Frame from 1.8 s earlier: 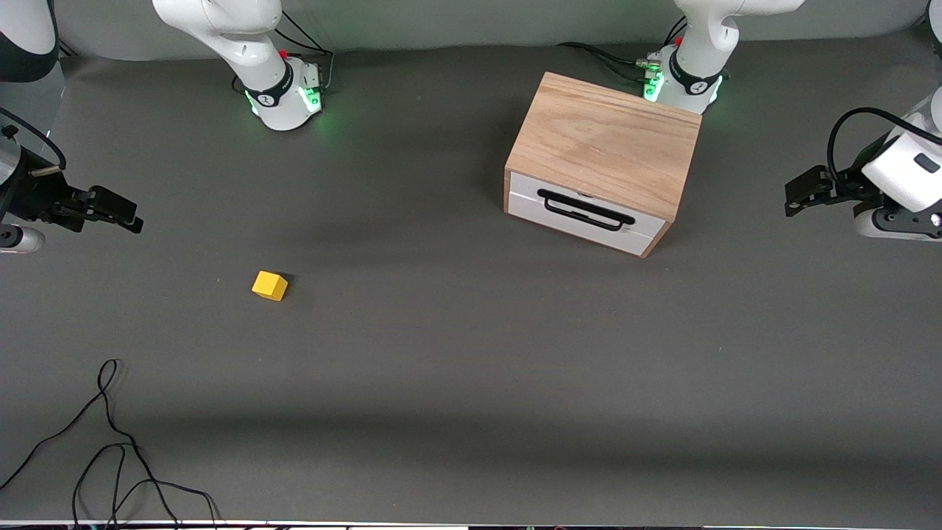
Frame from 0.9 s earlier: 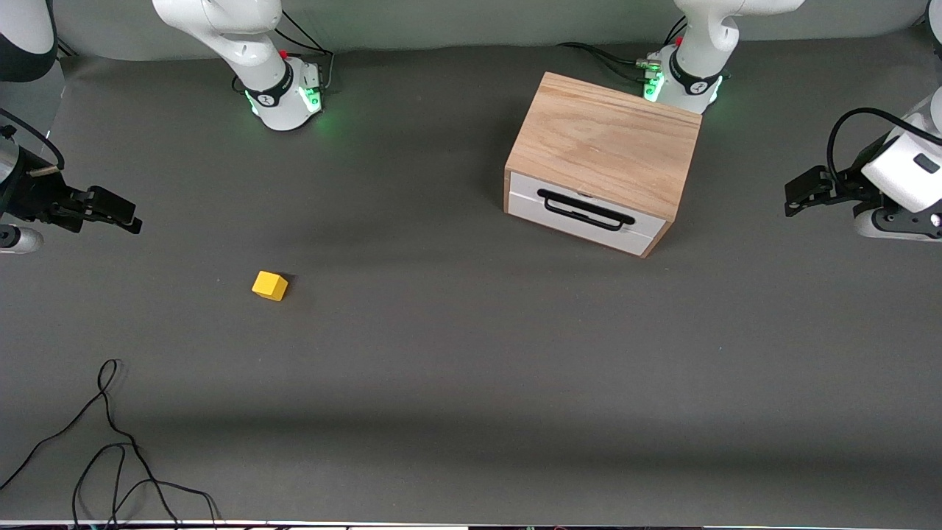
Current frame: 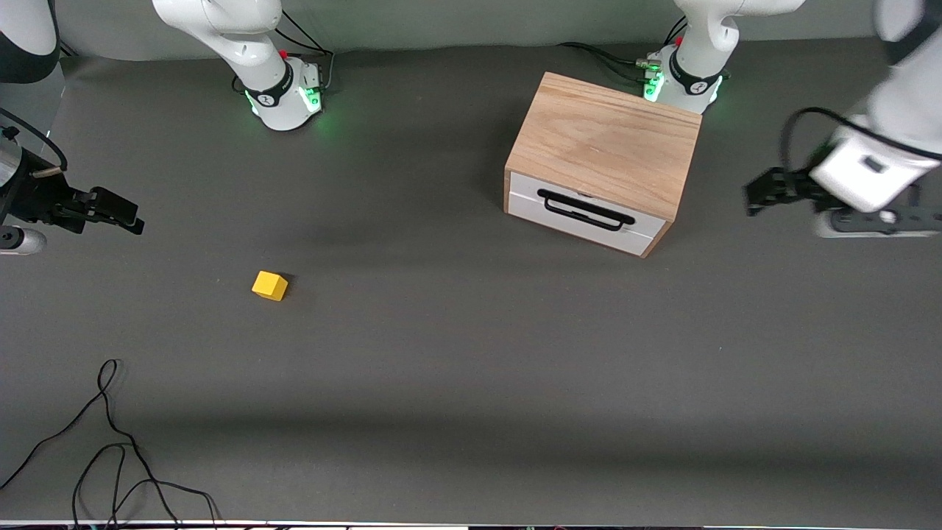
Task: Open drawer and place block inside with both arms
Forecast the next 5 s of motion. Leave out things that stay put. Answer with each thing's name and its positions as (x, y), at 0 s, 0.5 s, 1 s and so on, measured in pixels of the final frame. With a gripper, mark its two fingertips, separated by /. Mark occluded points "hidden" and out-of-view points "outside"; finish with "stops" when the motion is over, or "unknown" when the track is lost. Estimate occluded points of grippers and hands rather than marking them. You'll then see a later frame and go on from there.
yellow block: (269, 286) (269, 286) (269, 286) (269, 286) (269, 286) (269, 286) (272, 287) (267, 292) (253, 297) (244, 301) (266, 309)
white-fronted drawer with black handle: (584, 213) (584, 213) (584, 213) (584, 213) (584, 213) (584, 213) (584, 213) (584, 215) (581, 219) (577, 225) (572, 232)
robot's left gripper: (747, 210)/(809, 208) (602, 190)/(650, 164) (548, 201)/(578, 161) (566, 233)/(591, 192) (563, 243)/(586, 205) (562, 248)/(583, 212) (564, 253)/(584, 218) (562, 258)/(582, 222) (557, 275)/(576, 238) (549, 291)/(568, 254) (544, 316)/(561, 278)
robot's right gripper: (85, 228)/(140, 229) (109, 231)/(162, 234) (167, 271)/(213, 273) (207, 279)/(248, 282) (234, 276)/(270, 284) (253, 279)/(287, 288) (258, 280)/(290, 289) (265, 285)/(285, 291) (243, 289)/(265, 294) (219, 293)/(245, 298) (272, 302)/(299, 307)

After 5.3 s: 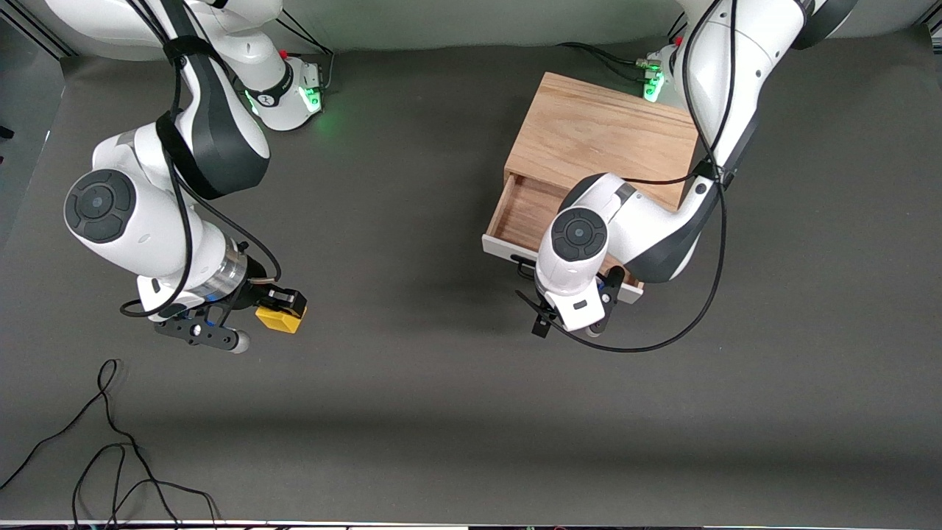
yellow block: (281, 314) (308, 308) (362, 283) (442, 251) (501, 232) (520, 222) (523, 224) stops
robot's left gripper: (543, 325)/(559, 286) (541, 340)/(557, 300) (650, 326)/(681, 286) (749, 274)/(797, 250) (764, 229)/(821, 218) (799, 223)/(860, 222) (800, 214)/(863, 218) (783, 215)/(847, 222) (779, 223)/(842, 227) stops
robot's right gripper: (272, 307)/(299, 313) (300, 300)/(328, 305) (344, 281)/(372, 285) (434, 245)/(461, 249) (485, 242)/(512, 246) (512, 211)/(538, 215) (509, 220)/(533, 225) (509, 221)/(533, 227) (512, 223)/(538, 228) (503, 222)/(546, 232) (408, 202)/(457, 220)

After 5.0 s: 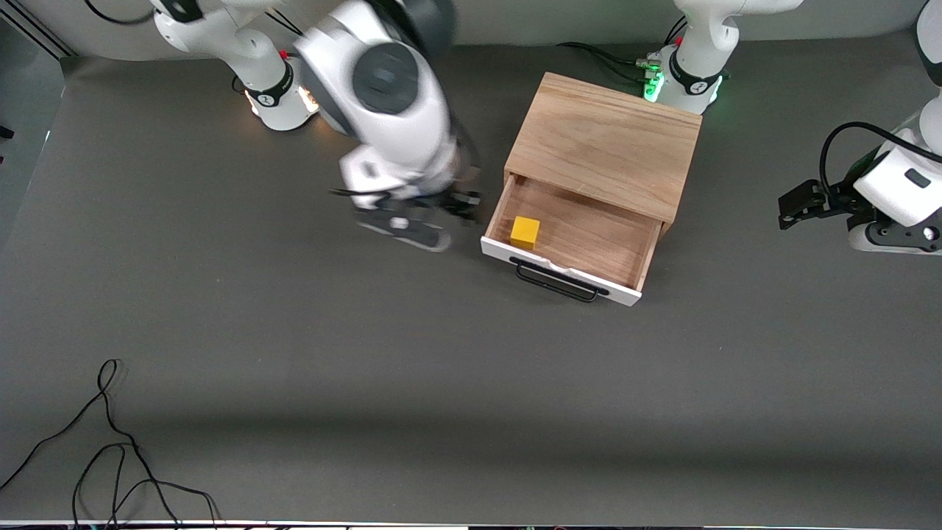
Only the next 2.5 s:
robot's right gripper: (416, 203)/(465, 221) (215, 220)/(273, 233) (90, 240)/(152, 245) (82, 245)/(142, 251) (52, 251)/(104, 256) (53, 232)/(105, 235)

